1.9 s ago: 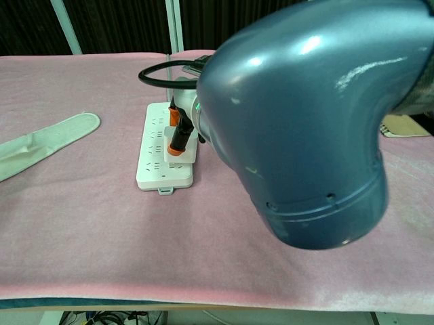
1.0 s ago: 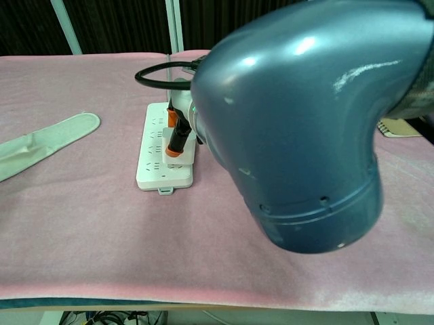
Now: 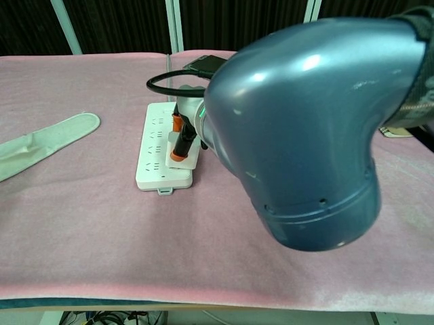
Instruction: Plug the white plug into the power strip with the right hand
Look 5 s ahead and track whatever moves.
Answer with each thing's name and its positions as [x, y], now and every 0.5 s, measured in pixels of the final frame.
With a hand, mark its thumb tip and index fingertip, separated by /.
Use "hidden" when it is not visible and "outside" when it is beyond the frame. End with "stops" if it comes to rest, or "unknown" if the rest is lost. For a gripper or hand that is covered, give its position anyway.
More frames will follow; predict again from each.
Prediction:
white plug: [182, 150] [177, 151] [176, 153] [172, 153] [173, 154] [172, 154] [171, 155] [174, 155] stops
right robot hand: [175, 157]/[177, 133] [171, 158]/[172, 133] [170, 162]/[167, 136] [166, 165]/[161, 136] [168, 167]/[164, 137] [167, 170]/[162, 137] [167, 172]/[161, 138] [170, 174]/[164, 138] [174, 176]/[167, 139] [179, 176]/[172, 139] [182, 168]/[175, 137]

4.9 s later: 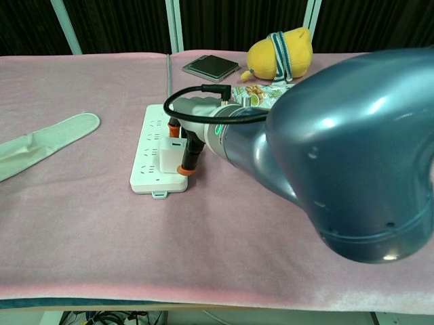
right robot hand: [182, 171]/[174, 138] [186, 148]/[178, 127] [197, 127]/[199, 116] [212, 118]/[216, 108] [189, 130]/[190, 118] [167, 141]/[165, 128] [159, 144]/[159, 130] [156, 148]/[155, 133] [153, 149]/[152, 134] [152, 153]/[151, 137] [159, 120]/[161, 106]

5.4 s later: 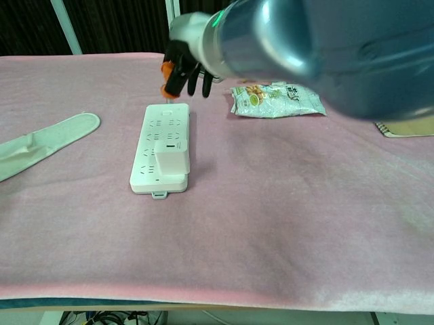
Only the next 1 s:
right robot hand: [165, 93]/[169, 81] [328, 71]/[349, 55] outside

